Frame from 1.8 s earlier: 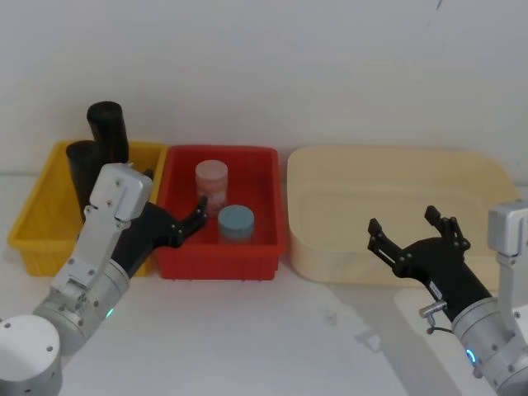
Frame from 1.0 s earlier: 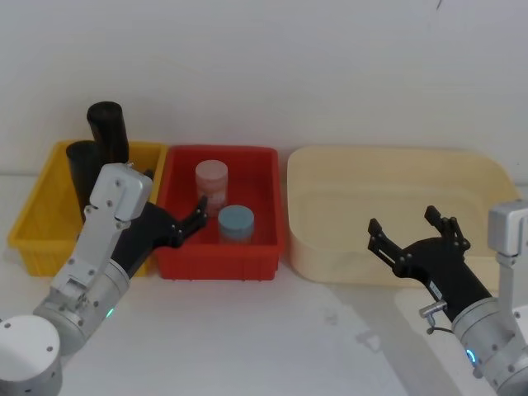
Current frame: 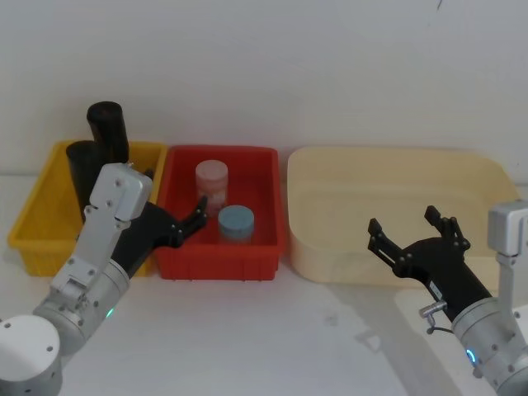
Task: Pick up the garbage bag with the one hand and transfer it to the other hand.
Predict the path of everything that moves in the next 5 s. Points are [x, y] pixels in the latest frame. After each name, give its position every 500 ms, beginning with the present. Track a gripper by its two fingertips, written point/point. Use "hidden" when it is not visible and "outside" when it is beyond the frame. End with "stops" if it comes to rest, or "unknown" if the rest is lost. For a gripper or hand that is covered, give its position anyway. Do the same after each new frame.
robot's left gripper: [162, 173]/[212, 202] [162, 173]/[212, 202] [162, 173]/[213, 202] [148, 185]/[199, 218] [61, 195]/[121, 226] outside/[56, 205] [3, 174]/[61, 191] [42, 164]/[94, 179] [69, 156]/[117, 171] [83, 152]/[130, 167] [92, 151]/[133, 165]
robot's right gripper: [373, 221]/[427, 207] [373, 220]/[427, 207] [373, 220]/[427, 207] [348, 215]/[401, 194] [306, 210]/[356, 182] [269, 198]/[318, 168] [252, 190]/[299, 161] [252, 185]/[298, 157] stops

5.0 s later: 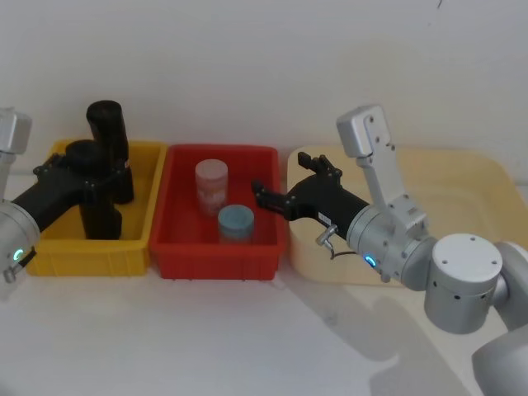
robot's left gripper: [92, 151]/[133, 165] [101, 153]/[126, 161] stops
robot's right gripper: [254, 181]/[298, 155] [245, 187]/[288, 159] [227, 208]/[267, 181] [215, 217]/[253, 189] [211, 224]/[248, 196] [210, 226]/[247, 197] [210, 227]/[246, 198] [213, 226]/[249, 198] [216, 223]/[250, 197] [221, 218]/[245, 200] [221, 218]/[245, 200]

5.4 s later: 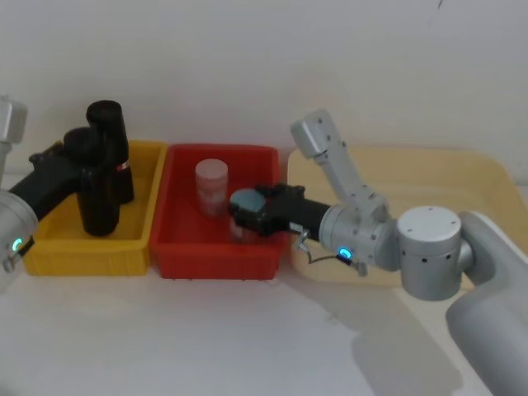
black garbage bag roll: [93, 181] [97, 116] [140, 71] [219, 75] [307, 101] [355, 118] [371, 125] [375, 126] stops
toothpick jar with blue lid: [246, 215] [276, 163] [352, 114] [428, 118] [449, 152] [437, 200] [432, 194] stops
robot's left gripper: [97, 140]/[122, 149] [96, 71]/[124, 80] [140, 19]/[167, 27] [226, 27]/[250, 35] [321, 58]/[343, 66] [373, 78]/[394, 86] [387, 84]/[408, 93] [392, 86]/[412, 95] stops
robot's right gripper: [229, 206]/[253, 188] [259, 148]/[287, 131] [340, 90]/[373, 75] [420, 99]/[455, 86] [444, 117]/[479, 106] [444, 125]/[497, 109] [434, 127]/[485, 109] [408, 143]/[452, 121] [380, 161]/[417, 134] [377, 153]/[419, 130] [374, 143]/[418, 123]

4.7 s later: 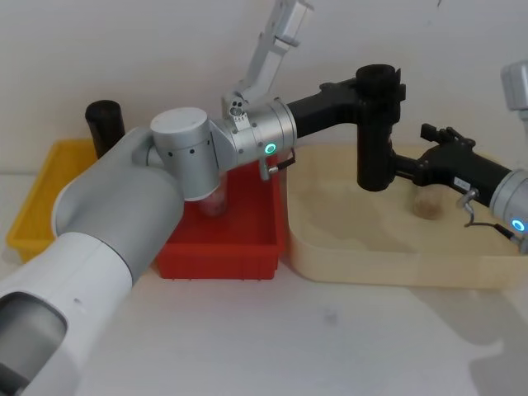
black garbage bag roll: [376, 128] [376, 128] [376, 128] [376, 128] [375, 128] [373, 128] [373, 127] [392, 117] [429, 114] [427, 177] [424, 239]
robot's right gripper: [378, 148]/[421, 126] [368, 141]/[413, 121] [352, 135]/[396, 115] [342, 132]/[383, 112] [347, 127]/[371, 115] [347, 126]/[369, 115] [346, 126]/[369, 115] [365, 113]/[389, 102] [415, 94]/[443, 85] [440, 90]/[491, 78] [448, 89]/[504, 77]

